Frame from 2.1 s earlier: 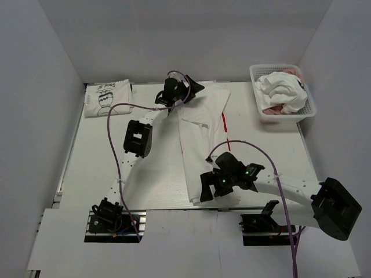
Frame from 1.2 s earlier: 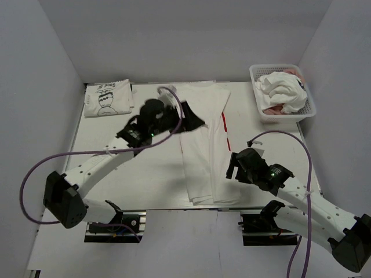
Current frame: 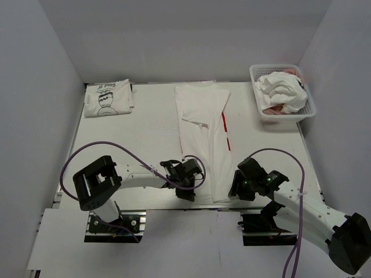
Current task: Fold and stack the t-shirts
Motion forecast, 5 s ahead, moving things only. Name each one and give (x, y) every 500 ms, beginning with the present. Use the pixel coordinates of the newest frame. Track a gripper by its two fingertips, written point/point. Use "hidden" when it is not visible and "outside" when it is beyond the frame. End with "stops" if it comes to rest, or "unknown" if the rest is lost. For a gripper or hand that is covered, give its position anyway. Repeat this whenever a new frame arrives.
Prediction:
white t-shirt with red Coca-Cola print: (205, 142) (205, 139) (203, 124) (203, 120) (203, 118) (203, 118) (203, 118) (203, 118) (203, 118) (202, 119) (202, 133)
robot's left gripper: (193, 199)/(193, 199) (192, 193)/(192, 193) (189, 153)/(189, 153) (185, 131)/(185, 131) (181, 123)/(187, 121) (162, 134)/(179, 129) (168, 145)/(184, 140) (178, 151)/(185, 149) (183, 151)/(183, 151) (183, 152)/(183, 152) (183, 165)/(183, 165)
robot's right gripper: (229, 194)/(238, 197) (231, 188)/(231, 188) (225, 151)/(225, 151) (223, 125)/(223, 125) (215, 118)/(222, 120) (205, 127)/(220, 130) (201, 113)/(215, 116) (224, 135)/(240, 139) (224, 147)/(240, 150) (224, 146)/(224, 146) (229, 155)/(229, 155)

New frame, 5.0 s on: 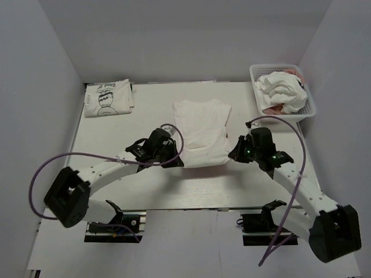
white t-shirt with red Coca-Cola print: (202, 133) (205, 134) (206, 127) (200, 117) (198, 114) (198, 114) (200, 153) (202, 174) (202, 174) (201, 171) (199, 166)
robot's left gripper: (183, 165)/(183, 165) (185, 143)/(185, 143) (182, 116)/(182, 116) (178, 102)/(178, 102) (161, 104)/(176, 98) (185, 107)/(198, 102) (186, 151)/(200, 148) (175, 160)/(192, 158) (173, 160)/(180, 159) (177, 153)/(177, 153) (171, 154)/(171, 154)
robot's right gripper: (229, 155)/(229, 155) (230, 144)/(230, 144) (230, 121)/(230, 121) (222, 99)/(222, 99) (208, 96)/(221, 98) (201, 102)/(213, 103) (203, 150)/(215, 152) (213, 161)/(227, 160) (212, 158)/(223, 157) (216, 150)/(216, 150) (218, 145)/(218, 145)

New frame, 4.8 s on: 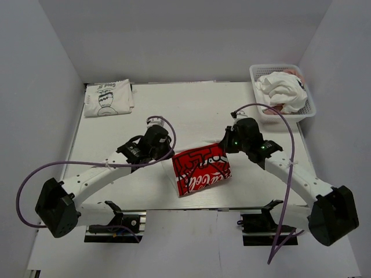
white t-shirt with red Coca-Cola print: (200, 167) (196, 163) (195, 163) (195, 163) (194, 161) (192, 160) (186, 157) (172, 135) (149, 110) (129, 92) (123, 90)
robot's left gripper: (173, 152)/(173, 152) (167, 152)/(167, 152) (154, 157)/(171, 150) (165, 163)/(179, 157) (165, 159)/(176, 154) (173, 151)/(173, 151) (169, 142)/(169, 142) (157, 117)/(157, 117) (132, 86)/(133, 86) (113, 74)/(114, 75) (105, 74)/(106, 74)
robot's right gripper: (220, 145)/(220, 145) (209, 140)/(209, 140) (204, 130)/(220, 129) (203, 137)/(218, 132) (203, 142)/(204, 141) (201, 144)/(201, 144) (198, 147)/(209, 142) (210, 129)/(226, 124) (220, 128)/(238, 125) stops

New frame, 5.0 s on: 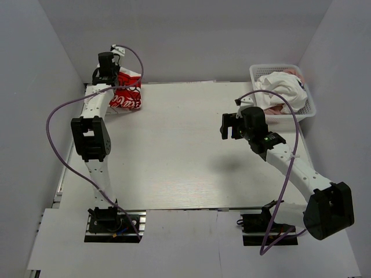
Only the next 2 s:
white t-shirt with red Coca-Cola print: (123, 90) (113, 91) (110, 93) stops
robot's left gripper: (105, 74)/(106, 74) (96, 78)/(97, 78) (84, 81)/(101, 83) (83, 76)/(102, 73) (133, 143)/(147, 138)
robot's right gripper: (221, 129)/(239, 126) (220, 129)/(237, 126) (218, 128)/(235, 125) (220, 128)/(237, 126) (219, 142)/(235, 141)

